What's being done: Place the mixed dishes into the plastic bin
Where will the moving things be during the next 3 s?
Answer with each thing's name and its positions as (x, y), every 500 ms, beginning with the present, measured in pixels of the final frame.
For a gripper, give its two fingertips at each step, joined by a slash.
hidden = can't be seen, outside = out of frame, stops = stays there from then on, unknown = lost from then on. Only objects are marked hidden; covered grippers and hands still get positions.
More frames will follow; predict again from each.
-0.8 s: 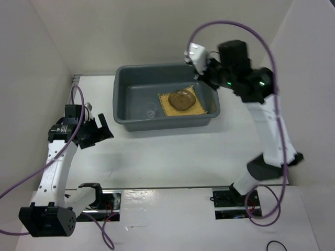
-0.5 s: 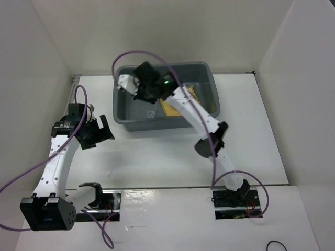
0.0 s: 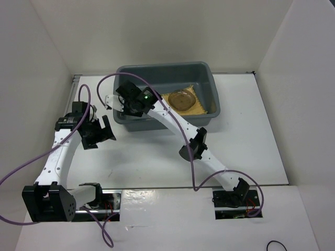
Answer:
robot's right gripper: (135, 112)/(135, 112) (138, 116)/(138, 116) (137, 116)/(137, 115) (137, 117)/(137, 114) (135, 104)/(136, 98) (186, 74)/(202, 61) (235, 124)/(255, 111)

